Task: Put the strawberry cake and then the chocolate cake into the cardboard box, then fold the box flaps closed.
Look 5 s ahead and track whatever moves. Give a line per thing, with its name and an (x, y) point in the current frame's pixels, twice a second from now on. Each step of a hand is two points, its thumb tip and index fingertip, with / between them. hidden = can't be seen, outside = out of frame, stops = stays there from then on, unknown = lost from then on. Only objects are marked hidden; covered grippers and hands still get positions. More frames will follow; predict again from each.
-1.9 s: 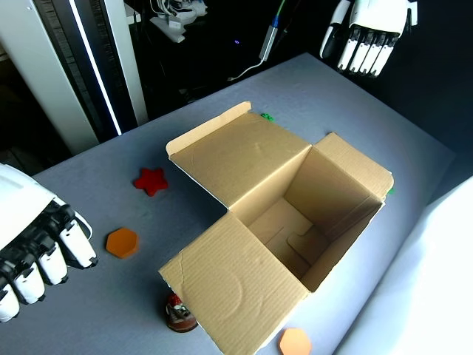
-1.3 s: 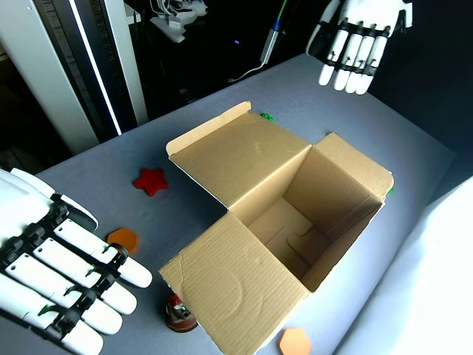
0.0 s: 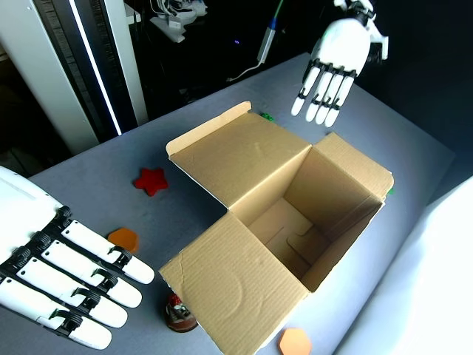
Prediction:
strawberry cake: hidden hidden hidden hidden hidden hidden hidden hidden hidden (338, 125) (353, 119)
left robot hand: (84, 254)/(152, 279) (84, 254)/(152, 278) (86, 252)/(153, 275) (86, 251)/(154, 274) (87, 251)/(155, 274) (87, 251)/(155, 275) (88, 251)/(156, 275) (89, 251)/(157, 273) stops
right robot hand: (305, 85)/(294, 114) (305, 108)/(294, 138) (310, 126)/(305, 150) (318, 140)/(319, 162) (324, 149)/(327, 170) (328, 155)/(329, 172) (328, 158)/(329, 172) (325, 160)/(325, 172) (323, 149)/(326, 163) (330, 125)/(336, 143) (346, 112)/(351, 133)

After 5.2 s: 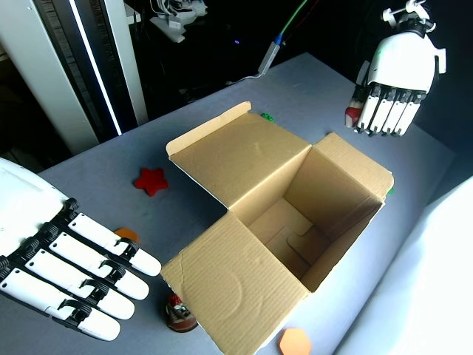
strawberry cake: (360, 116) (348, 130) (336, 143) (321, 165) (300, 199) (280, 232) (271, 236) (262, 240) (259, 242) stops
chocolate cake: (182, 312) (182, 312) (182, 312) (182, 312) (182, 312) (182, 312) (182, 312) (182, 312) (182, 312) (170, 320) (140, 338)
left robot hand: (90, 248)/(158, 271) (86, 258)/(153, 281) (82, 268)/(148, 291) (90, 274)/(155, 307) (115, 276)/(177, 331) (140, 277)/(200, 354) (155, 284)/(207, 353) (170, 290)/(214, 350) (176, 294)/(213, 345) (164, 306)/(193, 343) (132, 332)/(154, 350)
right robot hand: (353, 108)/(358, 130) (339, 121)/(338, 147) (325, 135)/(318, 163) (314, 148)/(302, 181) (308, 162)/(289, 200) (302, 176)/(276, 220) (315, 145)/(310, 192) (328, 114)/(344, 164) (324, 95)/(344, 145) (311, 91)/(328, 138) (303, 98)/(320, 142)

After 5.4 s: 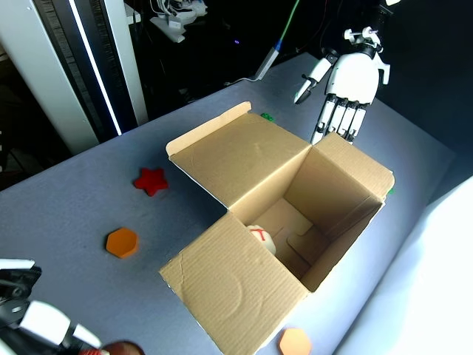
chocolate cake: (117, 354) (177, 312) hidden hidden hidden hidden (287, 234) (285, 233) (285, 234) (285, 234) hidden
cardboard box: (275, 223) (275, 223) (275, 223) (275, 223) (275, 223) (275, 223) (274, 223) (273, 224) (276, 218) (281, 210) (282, 210)
left robot hand: (107, 354)/(122, 354) (159, 294)/(215, 348) (277, 203)/(308, 209) (280, 203)/(316, 193) (275, 199)/(349, 197) (222, 210)/(311, 244) (147, 267)/(187, 323) (132, 258)/(168, 330) (152, 218)/(205, 274) (169, 187)/(235, 238) (180, 178)/(247, 219)
right robot hand: (296, 103)/(313, 146) (296, 108)/(316, 148) (310, 119)/(340, 146) (309, 124)/(340, 148) (313, 124)/(348, 152) (325, 120)/(367, 159) (319, 115)/(357, 155) (300, 120)/(326, 168) (285, 130)/(301, 180) (291, 130)/(308, 180) (310, 123)/(332, 170)

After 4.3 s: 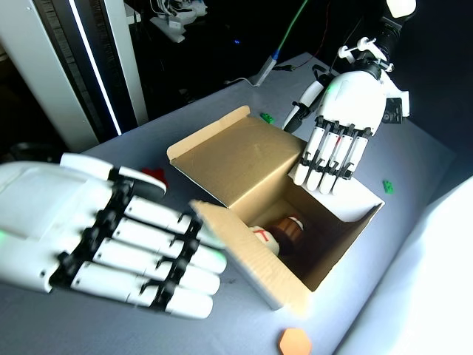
cardboard box: (281, 210) (282, 210) (282, 210) (282, 210) (282, 210) (288, 215) (294, 221) (301, 227) stops
left robot hand: (164, 191)/(231, 245) (175, 181)/(242, 227) (186, 172)/(254, 209) (154, 185)/(208, 254) (111, 203)/(148, 315) (103, 206)/(139, 323) (105, 205)/(142, 317) (107, 204)/(146, 311) (108, 201)/(149, 302) (110, 197)/(152, 292) (111, 194)/(154, 283)
right robot hand: (284, 133)/(298, 183) (302, 126)/(322, 174) (321, 118)/(346, 164) (296, 112)/(314, 149) (261, 105)/(267, 133) (263, 109)/(271, 143) (274, 115)/(287, 160) (286, 122)/(304, 176) (290, 114)/(308, 165) (294, 106)/(312, 155) (298, 98)/(316, 144)

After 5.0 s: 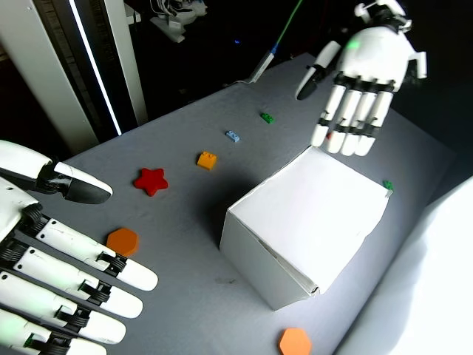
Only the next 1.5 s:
left robot hand: (111, 194)/(154, 283) (107, 202)/(132, 268) (104, 210)/(110, 254) (102, 215)/(97, 245)
right robot hand: (298, 98)/(316, 144) (288, 83)/(303, 117) (279, 68)/(291, 89) (273, 59)/(284, 72)

